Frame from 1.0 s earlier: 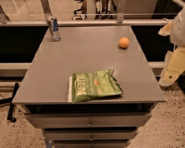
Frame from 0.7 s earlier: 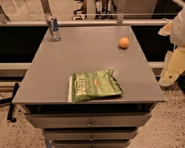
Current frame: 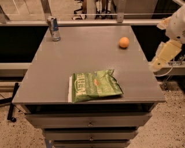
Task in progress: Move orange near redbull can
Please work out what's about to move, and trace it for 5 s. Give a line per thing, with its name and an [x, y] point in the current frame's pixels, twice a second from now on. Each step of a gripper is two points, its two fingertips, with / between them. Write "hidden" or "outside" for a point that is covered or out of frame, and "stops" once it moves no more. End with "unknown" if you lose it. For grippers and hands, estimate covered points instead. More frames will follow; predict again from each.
orange: [124, 42] [124, 42] [124, 42] [124, 42] [124, 42] [124, 42] [124, 42] [126, 40] [127, 35] [125, 34] [117, 30]
robot gripper with yellow fingers: [152, 70]/[158, 26] [140, 54]/[152, 22] [130, 47]/[145, 23] [124, 47]/[139, 27] [120, 49]/[135, 31] [119, 49]/[132, 33] [119, 46]/[127, 36] [121, 42]/[127, 34] [123, 38]/[128, 29] [120, 37]/[126, 28] [112, 34]/[118, 25]

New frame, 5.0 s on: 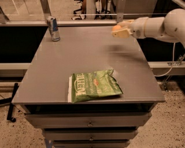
orange: [117, 30] [106, 27] [96, 27] [89, 26] [78, 25] [72, 30] [66, 34] stops
robot gripper with yellow fingers: [112, 34]/[118, 25] [101, 31]/[107, 20] [92, 30]/[97, 21] [85, 30]/[90, 20] [73, 29]/[79, 19] [67, 33]/[73, 24] [61, 37]/[67, 28] [61, 38]/[67, 29] [61, 37]/[67, 29] [60, 38]/[68, 28] [59, 40]/[71, 27]

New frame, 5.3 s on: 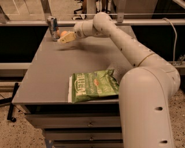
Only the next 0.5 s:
robot gripper with yellow fingers: [58, 42]/[73, 26] [74, 37]/[89, 19]

